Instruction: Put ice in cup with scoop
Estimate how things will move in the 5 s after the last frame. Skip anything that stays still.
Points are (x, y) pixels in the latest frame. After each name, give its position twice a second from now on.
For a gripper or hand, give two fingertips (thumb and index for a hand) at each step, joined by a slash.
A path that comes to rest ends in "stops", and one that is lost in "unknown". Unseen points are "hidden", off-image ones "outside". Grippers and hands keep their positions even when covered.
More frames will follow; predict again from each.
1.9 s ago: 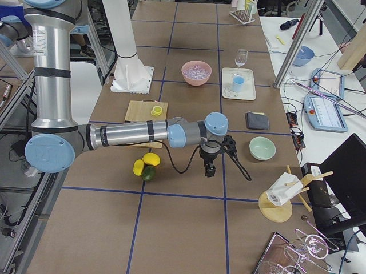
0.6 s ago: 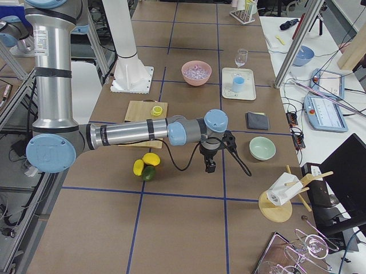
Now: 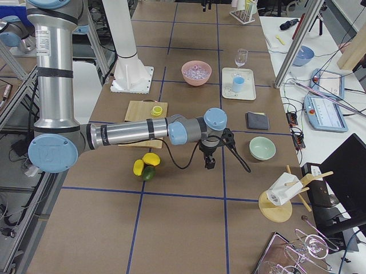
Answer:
human hand: outside (274, 9)/(277, 12) (290, 7)/(292, 10) outside outside outside outside outside outside outside outside
robot's left gripper: (209, 11)/(204, 13) (207, 24)/(199, 25) (206, 40)/(196, 40) (203, 53)/(192, 53) (199, 59)/(188, 59) stops
robot's right gripper: (201, 150)/(207, 166) (201, 148)/(206, 165) (200, 144)/(205, 160) (197, 130)/(200, 145) (189, 123)/(189, 138) (183, 121)/(181, 134) (182, 122)/(179, 134) (180, 123)/(177, 135) (179, 126)/(176, 138) (179, 130)/(177, 138) (178, 133)/(178, 136)

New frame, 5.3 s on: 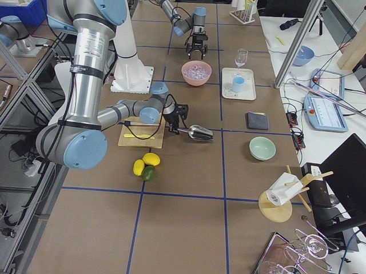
metal scoop: (197, 133) (198, 121) (198, 109) (198, 97) (197, 87) (197, 77) (196, 70) (194, 70) stops
robot's right gripper: (179, 131)/(178, 134) (179, 121)/(179, 124) (179, 113)/(180, 116) (180, 104)/(182, 106) (183, 89)/(185, 91) (186, 80)/(189, 81) (187, 76)/(190, 77) (185, 75)/(189, 75) (185, 73)/(189, 73) stops

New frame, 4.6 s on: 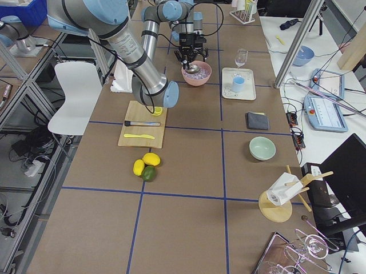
robot's right gripper: (185, 70)/(188, 70) (184, 71)/(187, 71) (184, 70)/(187, 71) (183, 71)/(186, 71) (183, 73)/(186, 74) (184, 76)/(188, 77) (186, 79)/(189, 80) (186, 79)/(189, 80) (185, 81)/(188, 81) stops

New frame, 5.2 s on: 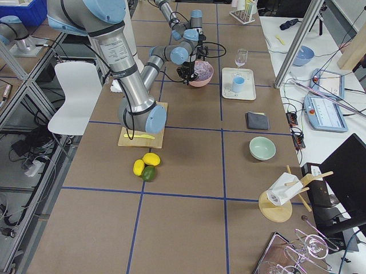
metal scoop: (195, 75) (196, 74) (197, 74) (199, 72) (199, 71) (196, 71) (193, 71) (193, 68) (195, 65) (201, 64) (210, 65)
robot's left gripper: (203, 62)/(192, 63) (204, 62)/(192, 62) (204, 61)/(192, 62) (204, 61)/(192, 61) (204, 61)/(192, 61) (204, 61)/(192, 61) (204, 60)/(193, 61) (204, 60)/(192, 61) (204, 60)/(193, 60) (207, 58)/(195, 59) (208, 57)/(197, 58)
robot's right gripper: (185, 83)/(187, 84) (185, 81)/(188, 82) (185, 82)/(187, 83) (187, 81)/(190, 82) (188, 81)/(191, 82) (185, 81)/(188, 82) (180, 81)/(183, 82) (179, 79)/(182, 80) (181, 74)/(183, 75) (189, 72)/(192, 74) (195, 71)/(197, 73)

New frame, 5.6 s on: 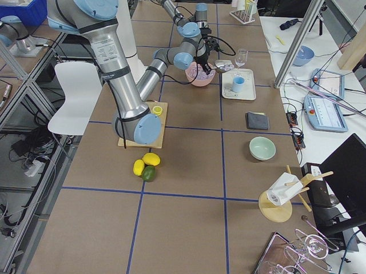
metal scoop: (222, 66) (228, 75) (228, 75) (229, 75) (229, 75) (229, 75) (228, 83) (227, 90) (223, 106) (218, 124) (210, 127)
robot's left gripper: (208, 56)/(197, 57) (209, 54)/(197, 55) (210, 54)/(198, 55) (209, 54)/(198, 55) (209, 55)/(198, 55) (209, 55)/(198, 55) (214, 51)/(203, 52) (222, 41)/(212, 44) (224, 28)/(217, 33) (220, 17)/(214, 23) (214, 13)/(210, 18)
robot's right gripper: (206, 72)/(208, 74) (212, 79)/(214, 81) (214, 79)/(216, 81) (216, 78)/(218, 80) (216, 77)/(218, 79) (218, 75)/(220, 77) (216, 76)/(218, 78) (211, 88)/(212, 90) (205, 105)/(205, 108) (199, 121)/(199, 125) (192, 125)/(192, 128)

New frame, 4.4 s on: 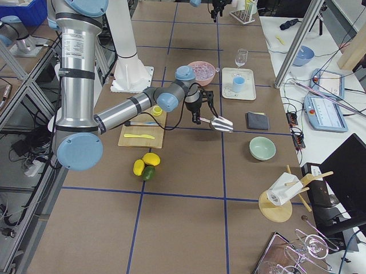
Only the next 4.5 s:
metal scoop: (219, 124) (210, 126) (202, 129) (201, 130) stops
robot's left gripper: (221, 18)/(215, 23) (215, 13)/(210, 19) (212, 13)/(208, 18) (212, 13)/(208, 19) (212, 13)/(209, 18) (213, 12)/(209, 18) (214, 7)/(211, 12) (212, 0)/(211, 5) outside/(210, 3) outside/(209, 3)
robot's right gripper: (199, 120)/(199, 123) (193, 125)/(192, 128) (184, 127)/(184, 130) (183, 129)/(182, 132) (182, 130)/(182, 132) (182, 123)/(180, 134) (184, 124)/(182, 137) (197, 139)/(197, 154) (206, 163)/(209, 182) (208, 168)/(212, 187)

